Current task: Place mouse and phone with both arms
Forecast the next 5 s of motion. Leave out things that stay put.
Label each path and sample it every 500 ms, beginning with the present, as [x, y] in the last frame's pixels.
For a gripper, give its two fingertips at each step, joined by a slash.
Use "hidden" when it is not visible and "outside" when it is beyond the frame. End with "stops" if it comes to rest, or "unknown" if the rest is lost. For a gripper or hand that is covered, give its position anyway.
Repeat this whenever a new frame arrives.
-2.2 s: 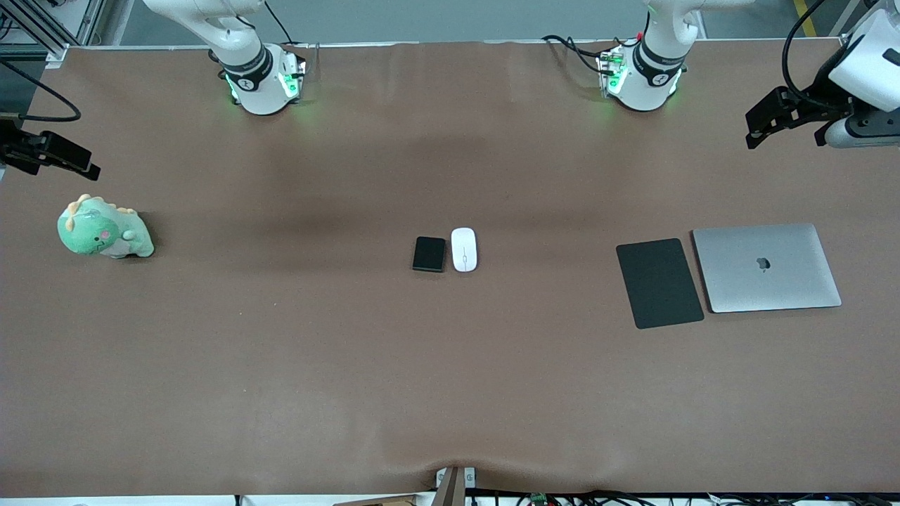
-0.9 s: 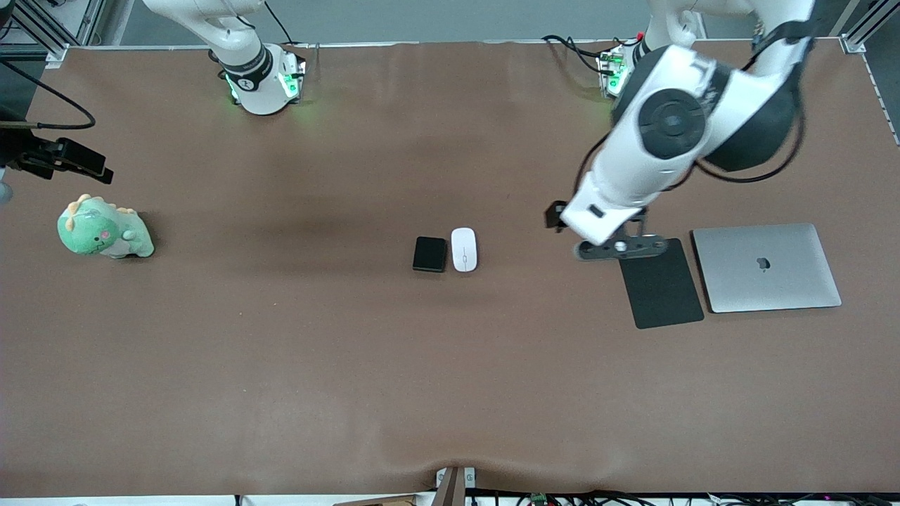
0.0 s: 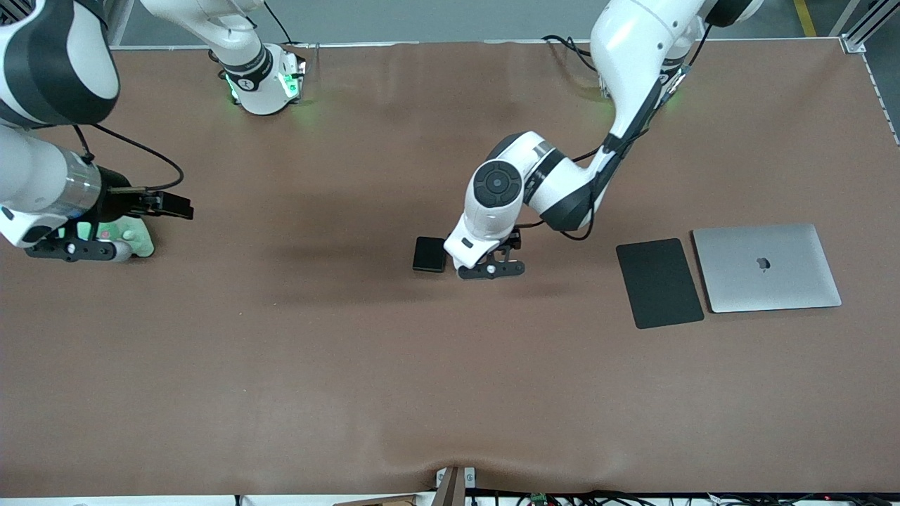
white computer mouse: hidden hidden hidden hidden hidden hidden [668, 282] [678, 282] [698, 280] [687, 283] [674, 286]
robot's left gripper: [461, 254]/[500, 251] [451, 255]/[488, 253] [446, 254]/[479, 253] [448, 252]/[476, 250] [451, 249]/[473, 247] [486, 261]/[512, 257] [618, 290]/[648, 290] [684, 283]/[713, 284] [687, 280]/[714, 279] [669, 283]/[694, 283] [661, 287]/[684, 287]
robot's right gripper: [142, 212]/[190, 214] [148, 215]/[196, 218] [195, 230]/[242, 229] [264, 262]/[307, 260] [281, 272]/[322, 274] [329, 274]/[369, 279] [371, 269]/[409, 274] [407, 266]/[444, 265] stops

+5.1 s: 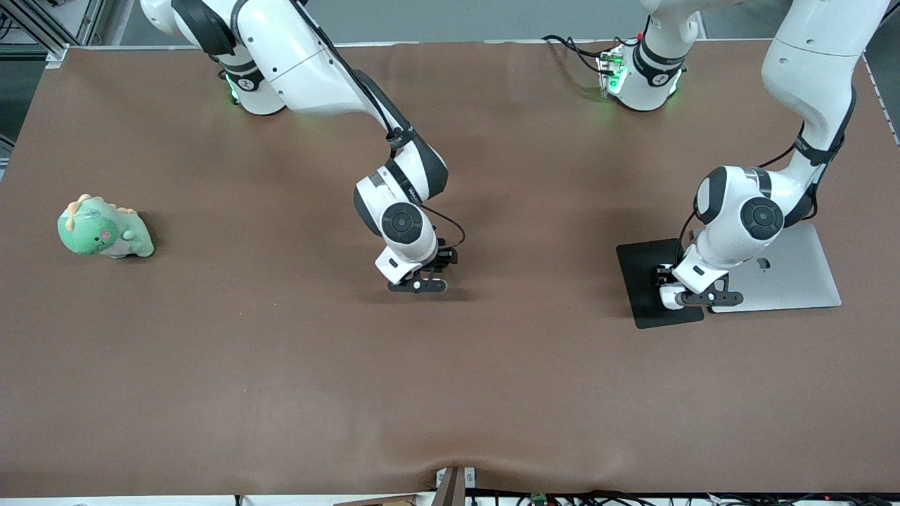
small black phone: [429, 254] [428, 254] [388, 263] [292, 265] [197, 259] [174, 255] [181, 256] stops
robot's left gripper: [658, 287]/[682, 287] [653, 288]/[676, 288] [651, 290]/[687, 291] [676, 296]/[718, 296] [718, 273]/[768, 271] [762, 223]/[821, 217] [780, 197]/[843, 192] [767, 170]/[832, 170] [760, 163]/[824, 163] stops
robot's right gripper: [410, 262]/[445, 262] [413, 261]/[443, 261] [382, 272]/[413, 276] [268, 280]/[302, 285] [169, 269]/[203, 271] [158, 267]/[191, 269] [165, 263]/[194, 265] [164, 265]/[193, 266] [160, 263]/[194, 264] [116, 283]/[160, 279] [79, 225]/[132, 225]

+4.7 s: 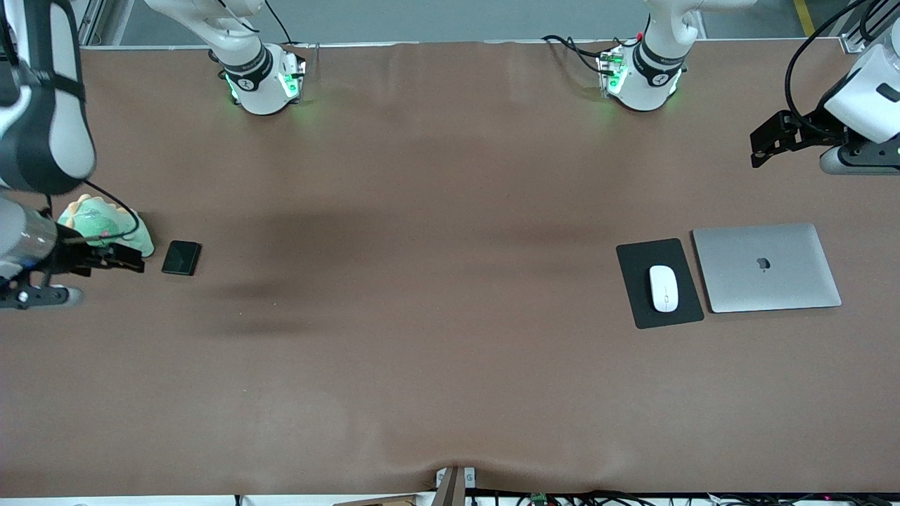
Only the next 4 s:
robot's left gripper: [755, 163]/[819, 164] [760, 166]/[823, 165] [765, 165]/[828, 164] [765, 165]/[829, 164] [769, 164]/[833, 163] [770, 165]/[834, 164] stops
robot's right gripper: [91, 271]/[140, 267] [61, 191]/[117, 193] [43, 165]/[100, 169] stops

